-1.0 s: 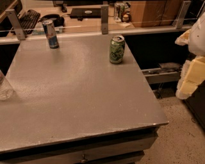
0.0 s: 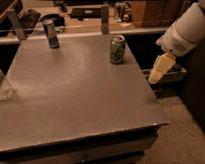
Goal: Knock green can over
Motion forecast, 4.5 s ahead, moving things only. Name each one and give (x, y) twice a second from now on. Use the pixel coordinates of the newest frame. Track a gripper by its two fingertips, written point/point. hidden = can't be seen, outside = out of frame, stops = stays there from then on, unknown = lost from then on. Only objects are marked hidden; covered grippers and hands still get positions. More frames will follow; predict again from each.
green soda can: (117, 49) (117, 49) (117, 49) (116, 49) (114, 50) (102, 58) (90, 68) (90, 68) (92, 69) (90, 68)
robot gripper: (151, 82)/(157, 43) (137, 72)/(145, 41) (128, 67)/(138, 38) (119, 66)/(128, 39) (108, 65)/(115, 39) (97, 66)/(103, 40) (93, 68)/(96, 41) (103, 70)/(106, 42) (122, 70)/(125, 41) (130, 70)/(132, 39)

